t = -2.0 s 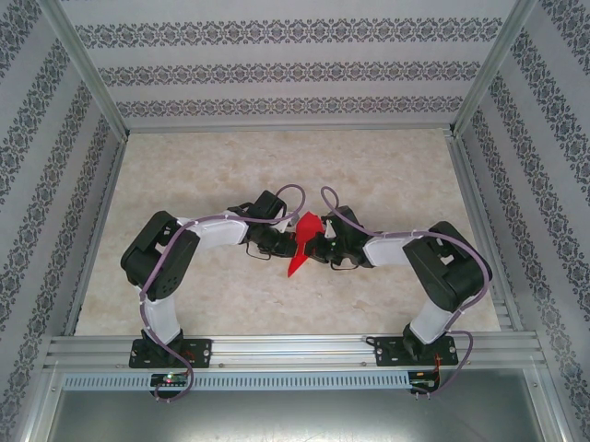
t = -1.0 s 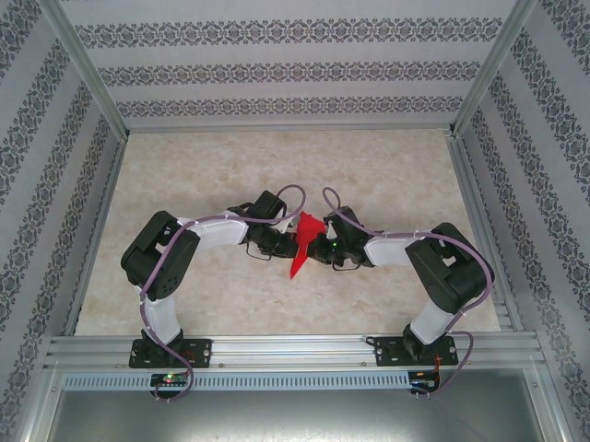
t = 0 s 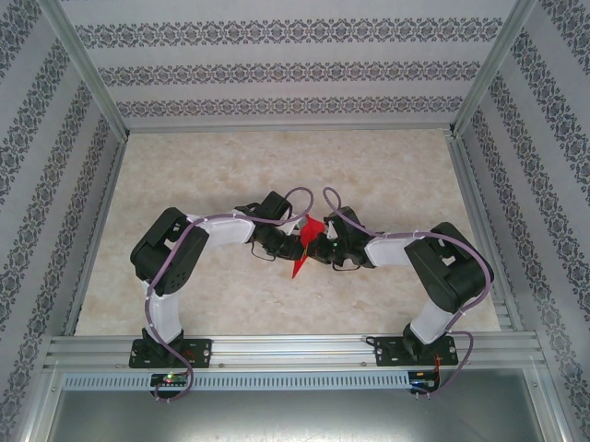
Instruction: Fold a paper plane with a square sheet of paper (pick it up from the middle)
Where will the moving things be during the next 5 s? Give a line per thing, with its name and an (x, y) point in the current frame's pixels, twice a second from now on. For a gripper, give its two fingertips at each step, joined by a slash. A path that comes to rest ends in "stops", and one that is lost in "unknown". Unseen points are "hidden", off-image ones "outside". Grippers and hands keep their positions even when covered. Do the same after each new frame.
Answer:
robot's left gripper: (300, 257)/(302, 258) (300, 258)/(306, 260) (300, 259)/(308, 261) (302, 260)/(306, 261) (303, 260)/(306, 261) (303, 259)/(307, 261) (304, 261)/(307, 262) (306, 266)/(309, 267) (306, 266)/(311, 267) (299, 258)/(302, 259) (301, 267)/(304, 267)

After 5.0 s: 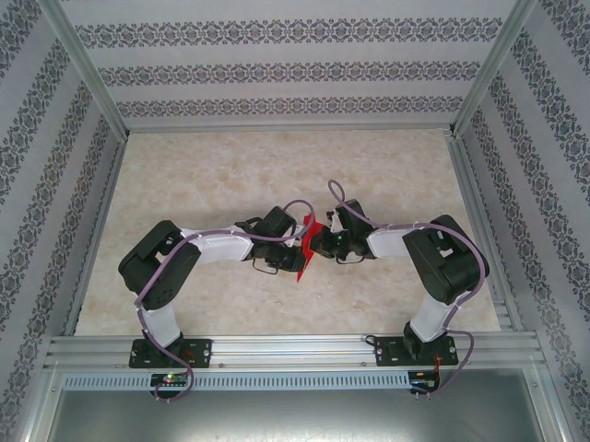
robot's left gripper: (301, 267)/(304, 267) (304, 269)/(307, 270) (300, 270)/(307, 274) (296, 275)/(302, 278) (296, 274)/(298, 275) (293, 273)/(294, 274) (290, 277)/(298, 283) (297, 257)/(300, 258) (298, 266)/(299, 266) (301, 268)/(302, 269) (302, 271)/(303, 271)

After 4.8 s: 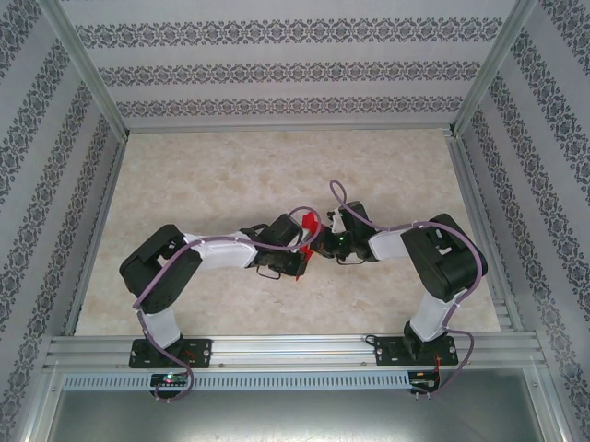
robot's left gripper: (302, 270)/(303, 270) (302, 273)/(303, 273) (303, 277)/(306, 278) (300, 278)/(303, 279) (300, 283)/(302, 283) (304, 276)/(307, 277) (303, 280)/(305, 281) (306, 282)/(308, 282) (305, 284)/(308, 286) (303, 292)/(306, 293) (300, 264)/(303, 264)

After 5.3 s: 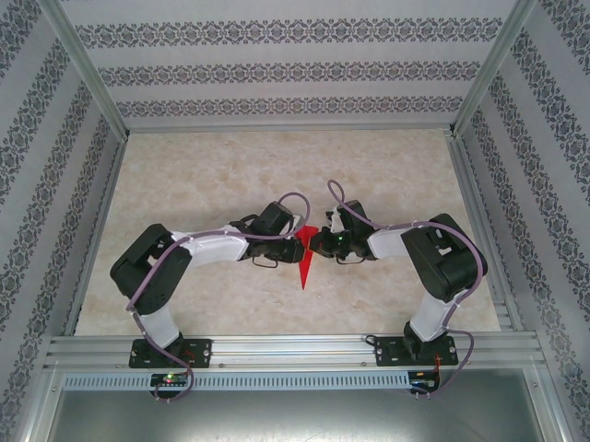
robot's left gripper: (300, 255)/(302, 255) (301, 256)/(304, 256) (304, 255)/(306, 255) (304, 255)/(306, 255) (306, 255)/(308, 256) (307, 268)/(309, 269) (308, 277)/(309, 277) stops
robot's right gripper: (310, 248)/(310, 248) (311, 247)/(311, 248) (317, 256)/(318, 257) (312, 249)/(312, 249) (313, 249)/(313, 249) (315, 249)/(315, 249) (319, 252)/(319, 252) (312, 247)/(313, 247) (306, 246)/(306, 247) (308, 243)/(308, 243) (310, 236)/(311, 237)

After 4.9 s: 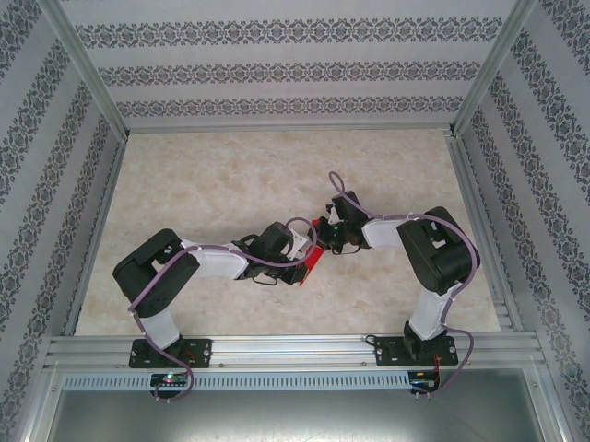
robot's left gripper: (304, 275)/(305, 275) (303, 273)/(304, 273) (303, 271)/(303, 271) (302, 270)/(302, 270) (303, 275)/(304, 276) (296, 274)/(305, 278) (297, 265)/(309, 271) (293, 264)/(301, 268) (293, 264)/(295, 265) stops
robot's right gripper: (308, 239)/(309, 240) (311, 231)/(311, 232) (312, 222)/(313, 223) (314, 214)/(315, 215) (332, 198)/(333, 199) (343, 215)/(352, 220) (347, 231)/(357, 237) (344, 235)/(354, 242) (320, 244)/(331, 252) (303, 254)/(314, 262) (297, 255)/(305, 261)

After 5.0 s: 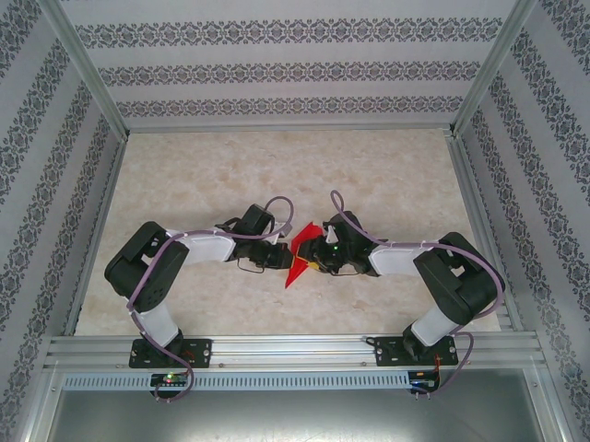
red paper plane: (303, 250) (301, 246) (301, 245) (289, 243) (281, 261) (273, 264) stops
robot's left gripper: (292, 265)/(293, 265) (292, 261)/(293, 261) (290, 258)/(292, 258) (282, 263)/(287, 262) (252, 259)/(263, 258) (242, 267)/(254, 265) (241, 270)/(254, 268) (238, 252)/(254, 251) (183, 220)/(216, 218) (170, 216)/(203, 214) (173, 211)/(205, 211)
robot's right gripper: (297, 255)/(305, 261) (297, 257)/(301, 260) (300, 257)/(300, 257) (293, 255)/(293, 255) (286, 271)/(288, 271) (276, 274)/(281, 274) (273, 276)/(278, 275) (269, 261)/(282, 260) (325, 227)/(345, 226) (375, 208)/(407, 209) (380, 203)/(412, 202)

